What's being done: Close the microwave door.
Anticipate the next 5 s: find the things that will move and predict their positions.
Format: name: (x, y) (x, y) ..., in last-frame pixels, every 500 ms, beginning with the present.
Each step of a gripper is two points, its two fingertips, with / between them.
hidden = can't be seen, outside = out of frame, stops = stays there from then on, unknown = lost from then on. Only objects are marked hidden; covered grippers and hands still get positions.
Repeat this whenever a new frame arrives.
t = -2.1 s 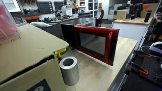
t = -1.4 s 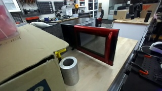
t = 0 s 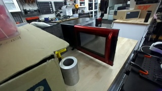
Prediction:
red microwave door: (95, 43) (95, 43) (95, 43) (95, 42) (97, 41) (97, 39) (96, 37) (94, 35) (92, 34) stops
gripper: (105, 14)/(102, 16) (95, 20)/(93, 22) (96, 25)/(94, 29) (102, 28)/(101, 32) (110, 27)/(110, 32) (113, 23)/(114, 28) (114, 19)/(114, 25) (118, 14)/(117, 21) (116, 10)/(113, 16) (113, 11)/(111, 16) (111, 10)/(108, 16)

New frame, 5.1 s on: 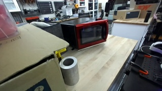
red microwave door: (92, 34) (92, 34) (92, 34) (92, 34) (92, 34) (91, 34) (91, 34) (90, 34) (88, 33) stops
gripper: (110, 10)/(107, 16) (107, 16)/(101, 23) (105, 20)/(100, 26) (104, 21)/(101, 27) (103, 24)/(103, 26) (104, 25)/(104, 26) (103, 25)/(103, 25) (100, 24)/(100, 24) (96, 23)/(96, 23) stops

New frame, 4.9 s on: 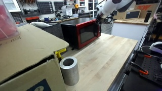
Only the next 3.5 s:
gripper: (95, 23)/(95, 24) (99, 26)/(98, 26) (102, 25)/(102, 25) (107, 15)/(105, 17) (108, 10)/(103, 14) (108, 9)/(103, 12) (107, 4)/(101, 5) outside

